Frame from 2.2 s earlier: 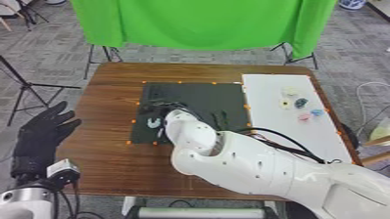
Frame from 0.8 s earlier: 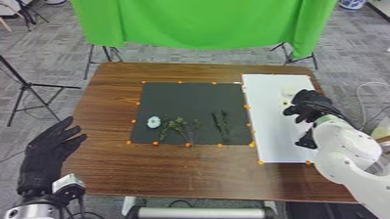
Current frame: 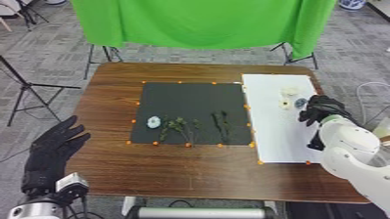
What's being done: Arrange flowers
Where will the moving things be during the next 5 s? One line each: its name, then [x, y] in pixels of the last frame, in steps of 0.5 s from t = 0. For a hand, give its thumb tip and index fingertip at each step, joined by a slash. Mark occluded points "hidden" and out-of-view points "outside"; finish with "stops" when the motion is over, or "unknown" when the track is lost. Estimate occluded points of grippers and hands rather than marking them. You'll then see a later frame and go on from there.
left black-gloved robot hand: [73, 147]/[90, 135] [73, 146]/[90, 135] [73, 146]/[91, 135] [72, 145]/[90, 134] [71, 145]/[88, 134] [71, 135]/[88, 124] [74, 124]/[91, 113] [76, 120]/[92, 109] [76, 121]/[93, 110] [77, 124]/[93, 113] [77, 127]/[93, 117]
right black-gloved robot hand: [300, 120]/[303, 113] [300, 123]/[301, 115] [300, 125]/[298, 118] [268, 116]/[265, 107] [214, 97]/[210, 87] [174, 99]/[172, 89] [171, 109]/[168, 100] [166, 107]/[164, 99] [166, 110]/[163, 103] [168, 111]/[161, 104] [167, 117]/[160, 110]

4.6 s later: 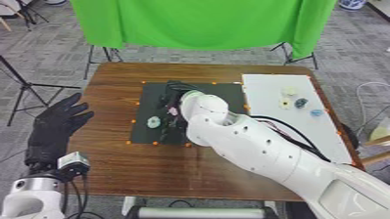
pink flower head: [173, 111] hidden hidden hidden [182, 107] [180, 110] [176, 113] [174, 113] [173, 114] stops
left black-gloved robot hand: [77, 124]/[93, 114] [77, 128]/[93, 117] [77, 133]/[93, 122] [76, 137]/[93, 126] [76, 139]/[93, 128] [77, 138]/[94, 127] [77, 136]/[95, 125] [78, 136]/[95, 125] [78, 137]/[95, 126] [78, 141]/[96, 130] [79, 143]/[97, 132]
right black-gloved robot hand: [168, 111]/[161, 104] [167, 118]/[160, 112] [168, 114]/[159, 107] [174, 108]/[159, 101] [177, 106]/[161, 100] [177, 110]/[166, 105] [173, 114]/[162, 109] [171, 114]/[156, 108] [174, 110]/[159, 103] [197, 93]/[199, 82] [252, 101]/[262, 91]

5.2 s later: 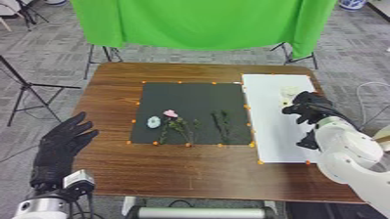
blue flower head with yellow centre: hidden hidden [316, 113] hidden hidden hidden hidden [192, 100] hidden hidden hidden
left black-gloved robot hand: [80, 143]/[98, 131] [82, 143]/[99, 132] [82, 143]/[100, 131] [81, 141]/[98, 129] [78, 138]/[95, 127] [77, 139]/[94, 128] [75, 141]/[92, 130] [73, 142]/[90, 131] [73, 141]/[90, 129] [74, 138]/[91, 127] [75, 137]/[92, 125]
right black-gloved robot hand: [283, 111]/[292, 102] [305, 113]/[314, 104] [313, 115]/[318, 107] [313, 119]/[315, 111] [308, 122]/[310, 114] [310, 121]/[309, 113] [287, 97]/[288, 90] [224, 95]/[225, 88] [182, 113]/[180, 105] [175, 119]/[171, 110] [173, 119]/[170, 111]

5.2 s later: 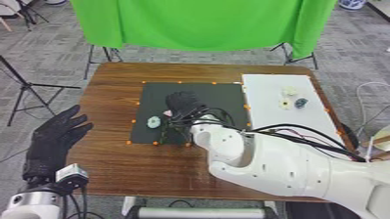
left black-gloved robot hand: [76, 136]/[93, 125] [75, 136]/[92, 125] [76, 137]/[93, 125] [76, 137]/[93, 126] [76, 138]/[93, 127] [77, 140]/[94, 128] [77, 142]/[95, 130] [79, 142]/[96, 130] stops
right black-gloved robot hand: [172, 119]/[169, 111] [173, 120]/[170, 112] [173, 122]/[170, 113] [174, 123]/[170, 113] [175, 124]/[170, 114] [197, 111]/[194, 100] [224, 95]/[225, 83] [275, 100]/[276, 92] [285, 105]/[284, 97] [283, 109]/[281, 101] [281, 111]/[279, 103]

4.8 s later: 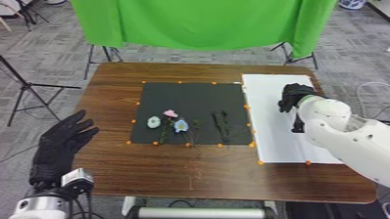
right black-gloved robot hand: [282, 111]/[280, 103] [280, 112]/[278, 104] [281, 110]/[280, 102] [282, 108]/[280, 101] [280, 110]/[279, 102] [280, 113]/[278, 106] [282, 114]/[280, 106] [285, 113]/[282, 106] [285, 111]/[282, 103] [274, 98]/[269, 90] [250, 92]/[245, 84]

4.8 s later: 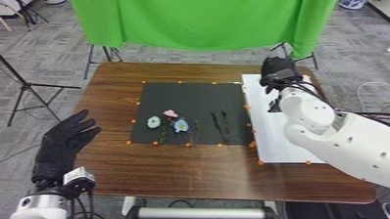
cream flower head with dark centre: hidden [213, 89] [197, 100] [192, 110] [192, 116] [191, 115] [191, 117] [193, 119] stops
right black-gloved robot hand: [267, 91]/[262, 82] [225, 94]/[220, 86] [200, 106]/[197, 98] [195, 115]/[191, 107] [195, 121]/[191, 113] [194, 120]/[191, 112] [195, 122]/[191, 114] [197, 122]/[193, 114] [200, 122]/[196, 109] [200, 122]/[195, 108] [258, 103]/[260, 93]

